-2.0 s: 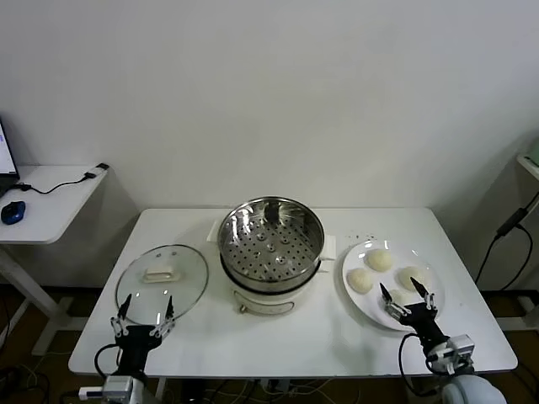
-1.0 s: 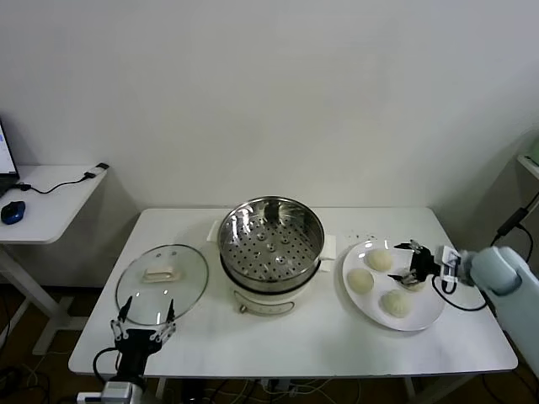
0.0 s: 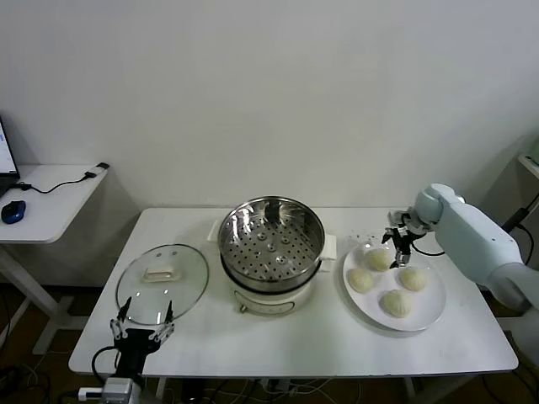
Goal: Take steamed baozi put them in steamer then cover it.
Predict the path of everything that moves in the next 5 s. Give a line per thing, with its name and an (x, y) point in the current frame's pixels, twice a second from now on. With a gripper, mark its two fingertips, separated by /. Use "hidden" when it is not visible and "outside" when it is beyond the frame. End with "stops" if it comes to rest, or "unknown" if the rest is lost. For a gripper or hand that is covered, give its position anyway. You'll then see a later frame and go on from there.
white baozi: (380, 260) (380, 260) (378, 259) (368, 228) (325, 192) (280, 199) (274, 219) (275, 222) stops
robot's left gripper: (132, 297)/(170, 300) (131, 299)/(169, 303) (130, 302)/(169, 306) (131, 306)/(169, 310) (131, 308)/(170, 312) (127, 312)/(166, 316) (128, 312)/(167, 317) (132, 311)/(171, 316) (133, 310)/(171, 315) (131, 308)/(170, 312) (128, 311)/(167, 314)
robot's right gripper: (383, 247)/(390, 271) (379, 251)/(385, 274) (379, 250)/(385, 270) (360, 211)/(371, 231) (298, 179)/(320, 192) (262, 203)/(287, 206) (262, 223)/(287, 223) (263, 223)/(292, 224) (278, 196)/(308, 205) (343, 197)/(357, 225) (371, 248)/(377, 276)

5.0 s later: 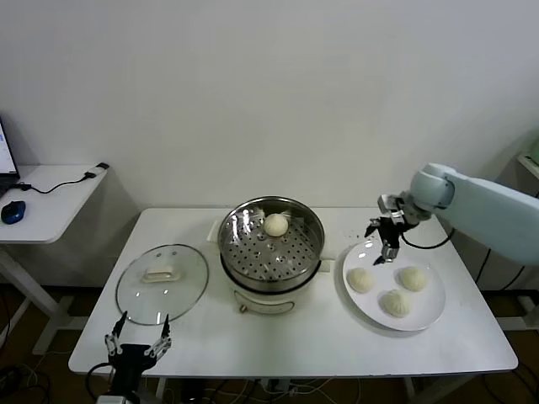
white baozi: (360, 280) (360, 280) (360, 280) (360, 276) (350, 229) (311, 207) (276, 217) (258, 236) (247, 247) stops
robot's right gripper: (371, 248)/(377, 276) (367, 268)/(371, 294) (360, 269)/(364, 294) (362, 264)/(365, 285) (354, 213)/(357, 235) (302, 194)/(304, 217) (260, 224)/(263, 246) (248, 237)/(251, 260) (256, 226)/(260, 253) (314, 214)/(321, 242) (376, 252)/(382, 282)

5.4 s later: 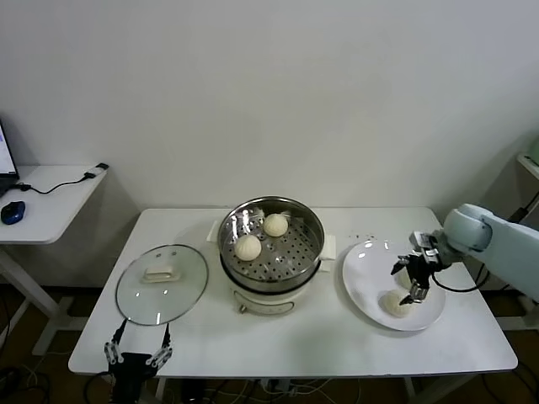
white baozi: (397, 303) (397, 303) (397, 303) (388, 277) (358, 233) (326, 224) (302, 244) (279, 264) (275, 269) stops
robot's right gripper: (396, 279)/(402, 308) (397, 288)/(403, 316) (396, 292)/(402, 316) (388, 273)/(396, 296) (349, 209)/(368, 228) (282, 217)/(309, 225) (264, 261)/(292, 262) (261, 271)/(294, 271) (266, 241)/(299, 245) (330, 209)/(351, 234) (399, 240)/(408, 267)

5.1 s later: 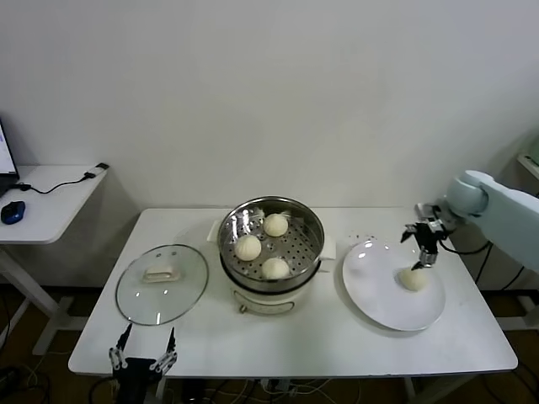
white baozi: (413, 279) (413, 279) (413, 279) (411, 276) (387, 233) (335, 205) (301, 221) (297, 241) (297, 246) stops
robot's left gripper: (133, 323)/(173, 327) (132, 326)/(172, 330) (132, 329)/(172, 333) (132, 329)/(171, 333) (136, 331)/(175, 335) (144, 324)/(183, 328) (145, 321)/(184, 327) (147, 322)/(186, 327) (146, 321)/(185, 327) (145, 321)/(183, 327) (137, 315)/(177, 321)
robot's right gripper: (408, 247)/(416, 274) (421, 265)/(427, 291) (411, 267)/(417, 293) (410, 268)/(415, 289) (383, 222)/(386, 243) (328, 192)/(330, 214) (298, 217)/(301, 238) (298, 236)/(303, 257) (298, 232)/(303, 258) (304, 210)/(308, 237) (309, 196)/(302, 224)

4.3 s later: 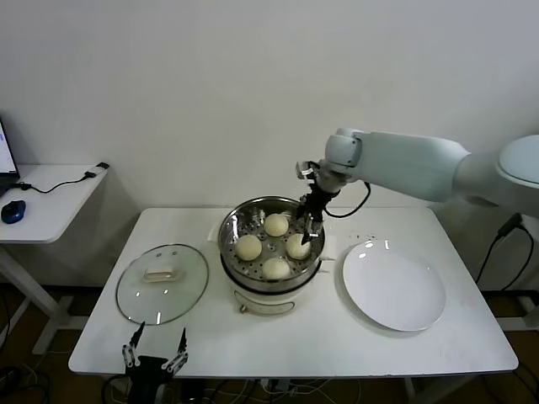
glass lid with white handle: (162, 284) (162, 284) (162, 284) (162, 284) (162, 284) (162, 284) (162, 284) (162, 284) (159, 285) (151, 284) (127, 277)
robot's left gripper: (146, 321)/(185, 327) (140, 318)/(180, 324) (134, 311)/(174, 318) (122, 295)/(158, 309) (141, 280)/(153, 300) (150, 267)/(156, 287) (156, 257)/(161, 275) (156, 250)/(161, 268) (159, 255)/(161, 262) (155, 258)/(156, 259) (126, 249)/(127, 250)
robot's right gripper: (300, 219)/(305, 245) (307, 200)/(305, 228) (319, 194)/(304, 218) (358, 212)/(335, 227) (399, 245)/(373, 255) (414, 268)/(387, 277) (414, 276)/(386, 284) (408, 277)/(381, 285) stops

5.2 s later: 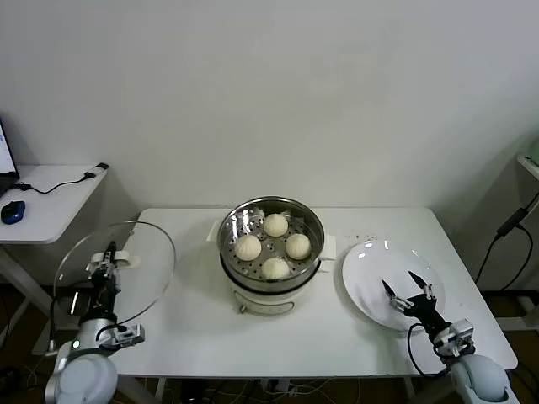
glass lid with white handle: (115, 274) (145, 253) (192, 240) (243, 234) (267, 235) (270, 237) stops
robot's left gripper: (114, 242)/(115, 244) (123, 216)/(124, 218) (188, 202)/(189, 205) (242, 201)/(243, 203) (268, 202)/(269, 204) (269, 203)/(270, 206) (272, 206)/(272, 208) (274, 209)/(274, 211) (274, 205)/(275, 218) (263, 202)/(267, 227) (212, 210)/(231, 234)
robot's right gripper: (407, 275)/(381, 284) (405, 267)/(379, 275) (407, 260)/(380, 267) (412, 260)/(385, 268) (413, 261)/(386, 269) (414, 264)/(387, 271) (414, 265)/(387, 272) (414, 265)/(387, 272) (415, 264)/(388, 271) (417, 265)/(389, 272) (419, 265)/(391, 271)

